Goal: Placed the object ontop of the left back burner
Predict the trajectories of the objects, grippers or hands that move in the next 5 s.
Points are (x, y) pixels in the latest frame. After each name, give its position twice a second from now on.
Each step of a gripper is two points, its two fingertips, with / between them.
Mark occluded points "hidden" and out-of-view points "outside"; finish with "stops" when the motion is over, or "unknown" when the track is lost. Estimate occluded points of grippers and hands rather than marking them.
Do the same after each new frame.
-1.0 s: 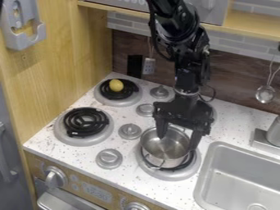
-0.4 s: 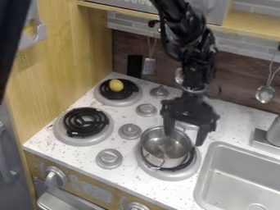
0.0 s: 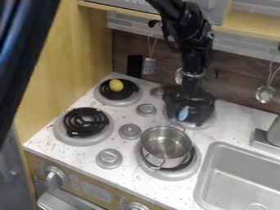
blue spoon with white handle: (186, 108) (186, 108) (186, 108) (186, 108) (185, 109) (157, 109) (128, 109) (100, 109) (91, 115) stops
black robot gripper: (171, 119)/(199, 126) (165, 113)/(195, 121) (166, 120)/(192, 124) (169, 122)/(190, 127) (174, 124)/(184, 129) (144, 125)/(153, 130) (114, 127)/(123, 131) (84, 129)/(93, 131) (73, 132)/(87, 135) (66, 126)/(90, 131) (68, 117)/(92, 122)

